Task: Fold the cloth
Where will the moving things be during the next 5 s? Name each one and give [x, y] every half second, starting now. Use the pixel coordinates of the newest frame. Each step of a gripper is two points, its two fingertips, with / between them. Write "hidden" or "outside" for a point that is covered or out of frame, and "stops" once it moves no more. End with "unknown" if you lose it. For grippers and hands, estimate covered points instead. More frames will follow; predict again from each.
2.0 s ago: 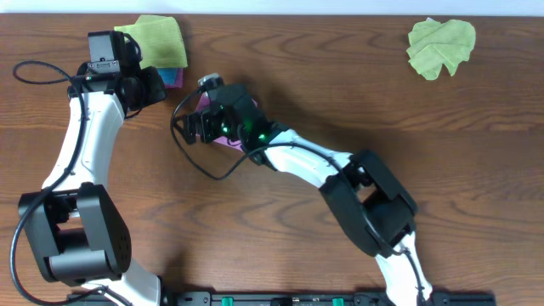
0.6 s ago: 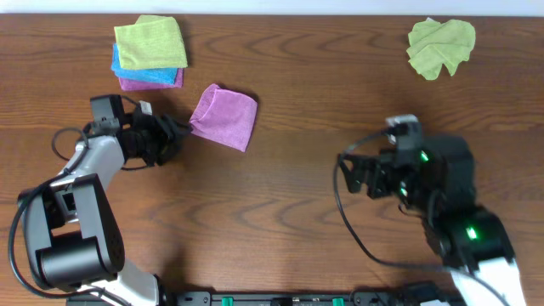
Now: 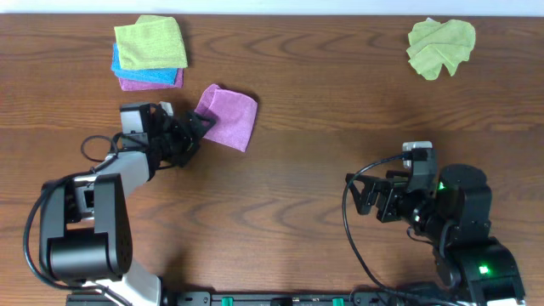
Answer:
folded purple cloth: [227, 116] [234, 115] [243, 113] [243, 119] [236, 98] [219, 63] [195, 38] [175, 17] [165, 27] [153, 31] [154, 32]
robot's left gripper: [199, 144]/[214, 121] [208, 129]/[222, 108] [226, 120]/[229, 116] [229, 119]/[229, 119] [222, 98]/[223, 97] [201, 33]/[202, 33] [158, 11]/[159, 10] [161, 8]/[161, 8] [146, 29]/[147, 29] [133, 39]/[135, 38] [122, 45]/[138, 32]
robot's right gripper: [348, 177]/[385, 174] [344, 181]/[380, 177] [340, 189]/[373, 185] [345, 187]/[380, 185] stops

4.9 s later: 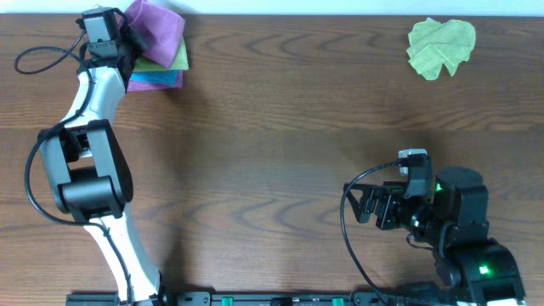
robot's left gripper: [125, 44]/[136, 34] [112, 49]/[137, 29] [96, 44]/[128, 23] [93, 30]/[127, 9] [141, 35]/[166, 27] [125, 63]/[162, 58] [94, 83]/[147, 77] [106, 143]/[157, 140] [128, 182]/[174, 182] [148, 200]/[190, 202] [156, 213]/[196, 218]

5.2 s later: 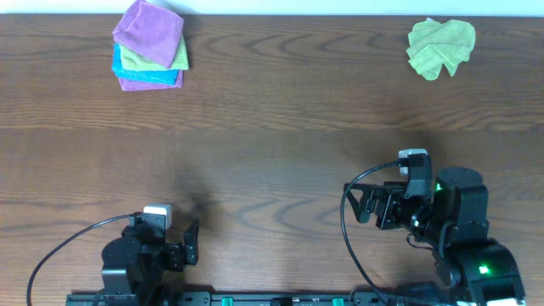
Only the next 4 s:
robot's right gripper: [346, 186]/[382, 185] [346, 187]/[382, 185] [346, 187]/[382, 185] [354, 189]/[393, 186] [374, 200]/[419, 193] [383, 205]/[428, 201] stops

